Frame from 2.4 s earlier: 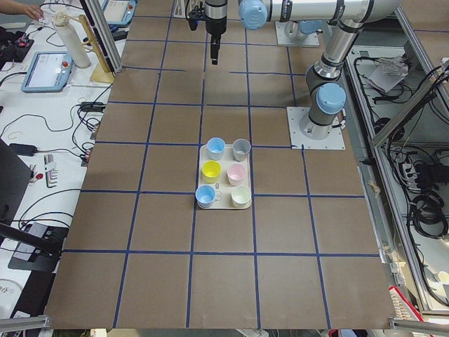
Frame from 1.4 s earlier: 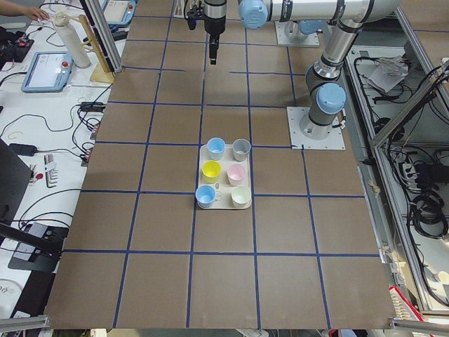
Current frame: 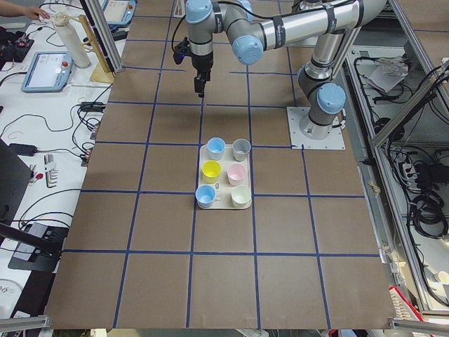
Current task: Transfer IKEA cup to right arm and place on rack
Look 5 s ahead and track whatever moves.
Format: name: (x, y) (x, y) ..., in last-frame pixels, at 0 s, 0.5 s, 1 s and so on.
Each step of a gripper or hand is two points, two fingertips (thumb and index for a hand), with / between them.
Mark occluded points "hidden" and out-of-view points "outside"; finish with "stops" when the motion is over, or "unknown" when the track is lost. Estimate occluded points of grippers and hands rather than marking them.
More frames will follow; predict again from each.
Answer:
light blue cup: (216, 148) (216, 148) (216, 148) (216, 148) (216, 148) (213, 140) (210, 133) (208, 126) (208, 82) hidden hidden
human hand: (39, 20)/(50, 18) (39, 20)/(51, 18) (39, 20)/(51, 18) outside outside outside outside outside outside outside (9, 36)/(15, 39)
robot's left gripper: (202, 99)/(208, 83) (195, 134)/(205, 118) (197, 149)/(208, 134) (202, 151)/(211, 139) (205, 153)/(213, 143) (206, 154)/(213, 146) (207, 149)/(207, 149) (204, 128)/(204, 128) (206, 88)/(206, 87) (208, 39)/(208, 38) (213, 7)/(213, 7)

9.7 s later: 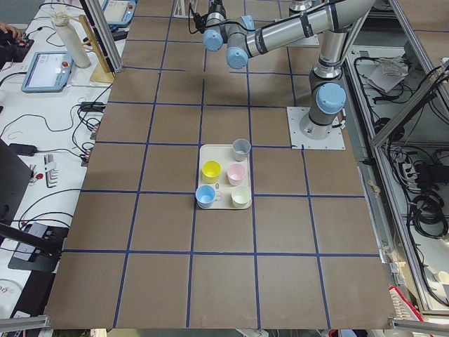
robot's left gripper: outside outside outside outside outside (221, 0)/outside (223, 9)/outside (214, 26)/(205, 7) (206, 54)/(199, 34) (202, 68)/(198, 50) (213, 64)/(212, 50)

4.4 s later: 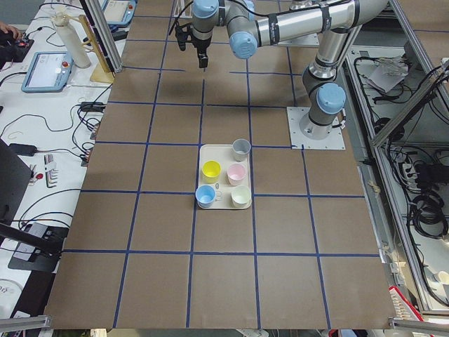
robot's left gripper: (202, 65)/(197, 46) (210, 66)/(208, 51) (219, 60)/(219, 46) stops

